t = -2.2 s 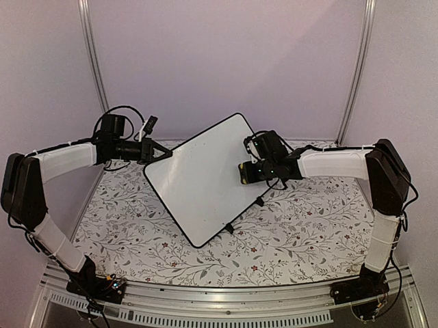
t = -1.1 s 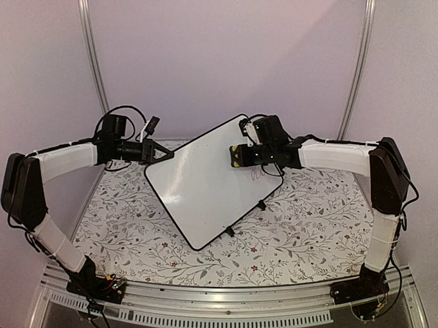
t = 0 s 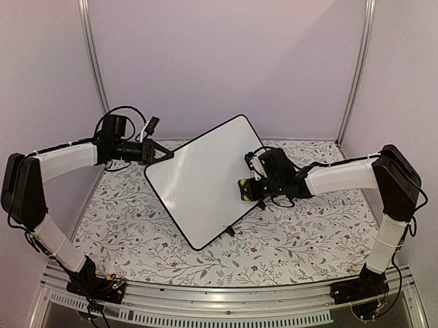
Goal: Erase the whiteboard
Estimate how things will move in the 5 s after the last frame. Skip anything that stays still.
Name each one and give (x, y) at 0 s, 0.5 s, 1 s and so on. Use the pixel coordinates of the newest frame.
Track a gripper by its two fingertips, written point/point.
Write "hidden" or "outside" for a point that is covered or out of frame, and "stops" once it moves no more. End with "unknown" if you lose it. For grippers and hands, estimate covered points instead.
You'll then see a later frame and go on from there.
yellow and black eraser: (243, 190) (247, 165) (248, 158) (249, 165) (252, 169) (252, 159) (253, 154) (255, 155) (257, 156) (257, 160) (256, 166)
robot's right gripper: (242, 190)/(247, 188) (246, 162)/(251, 161) (246, 155)/(251, 154) (248, 165)/(254, 165) (251, 171)/(256, 170) (250, 154)/(255, 153) (254, 146)/(259, 146) (254, 147)/(259, 147) (254, 154)/(259, 155) (253, 159)/(258, 159) (252, 166)/(257, 166)

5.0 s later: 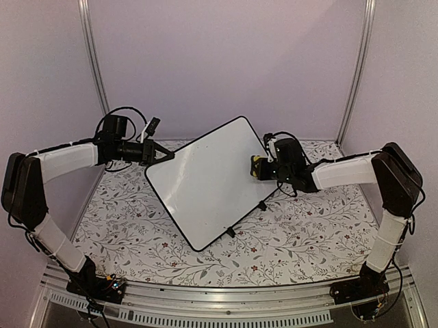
yellow and black eraser: (256, 167) (254, 177) (256, 167) (259, 150) (260, 153) (262, 162) (263, 164) (264, 164) (264, 155) (265, 153) (266, 160)
robot's right gripper: (252, 167)/(257, 167) (251, 178)/(256, 178) (254, 180)/(259, 179) (256, 143)/(262, 143) (257, 152)/(262, 152) (258, 162)/(263, 162) (257, 172)/(262, 172) (259, 177)/(265, 177) (264, 139)/(269, 139) (260, 150)/(265, 150) (262, 157)/(267, 157)

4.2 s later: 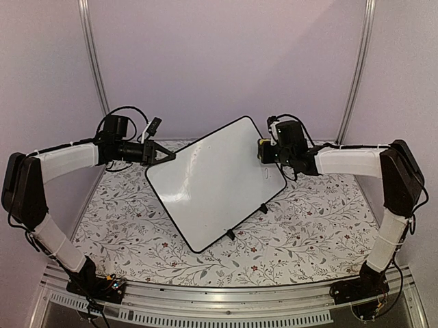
yellow and black eraser: (264, 150) (265, 156) (267, 163) (268, 173) (272, 175) (270, 151) (266, 160) (271, 163) (280, 160) (288, 157) (287, 160)
robot's right gripper: (261, 148)/(266, 148) (260, 152)/(265, 152) (263, 162)/(268, 162) (263, 172)/(268, 172) (267, 180)/(272, 179) (269, 136)/(275, 136) (263, 157)/(268, 156) (266, 168)/(271, 168) (267, 182)/(272, 181) (282, 158)/(288, 158) (291, 162)/(297, 162)

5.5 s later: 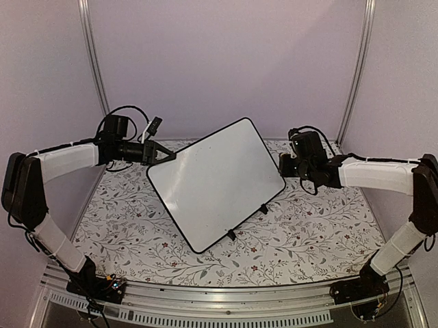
yellow and black eraser: (283, 165) (272, 168) (270, 168) (269, 168) (265, 167) (256, 164) (266, 177) (276, 178) (287, 172) (301, 180) (306, 189)
robot's right gripper: (281, 163)/(287, 163) (270, 167)/(276, 167) (271, 168)/(276, 168) (274, 170)/(279, 170) (253, 153)/(258, 153) (247, 155)/(252, 155) (267, 177)/(272, 176) (275, 180)/(281, 180) (289, 170)/(294, 170) (302, 178)/(308, 179) (305, 186)/(310, 187)

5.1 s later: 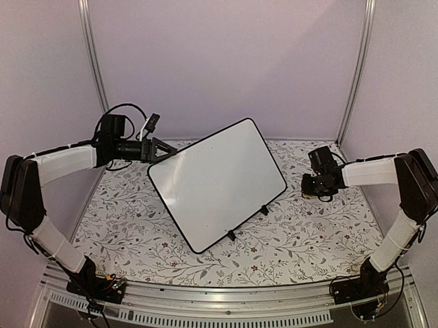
black-framed whiteboard: (215, 184) (215, 184) (215, 184) (215, 184) (215, 184) (215, 184) (215, 184) (214, 183) (218, 172) (222, 162) (225, 154)
robot's left gripper: (172, 154)/(175, 152) (169, 149)/(173, 147) (169, 148)/(172, 146) (168, 148)/(172, 146) (159, 142)/(166, 140) (147, 138)/(156, 134) (145, 137)/(154, 132) (145, 136)/(153, 132) (140, 137)/(149, 131) (132, 134)/(144, 127) (130, 132)/(142, 125)
robot's right gripper: (305, 187)/(310, 188) (302, 192)/(313, 193) (301, 193)/(313, 195) (301, 185)/(318, 188) (293, 181)/(310, 181) (268, 208)/(281, 201) (262, 214)/(273, 207) (262, 213)/(264, 212) (260, 209)/(262, 208) (251, 195)/(253, 194) (249, 192)/(259, 192)

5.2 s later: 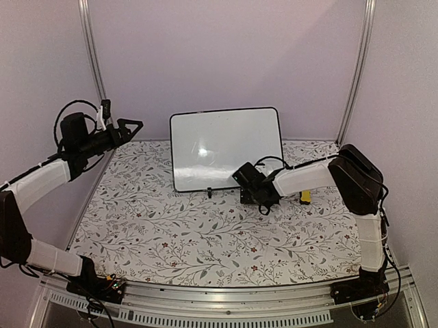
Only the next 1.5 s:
robot's left gripper: (130, 131)/(142, 124) (126, 136)/(140, 129) (134, 155)/(151, 157) (147, 171)/(159, 185)
robot's right gripper: (247, 195)/(269, 195) (248, 206)/(275, 202) (268, 167)/(296, 164) (292, 166)/(317, 159)

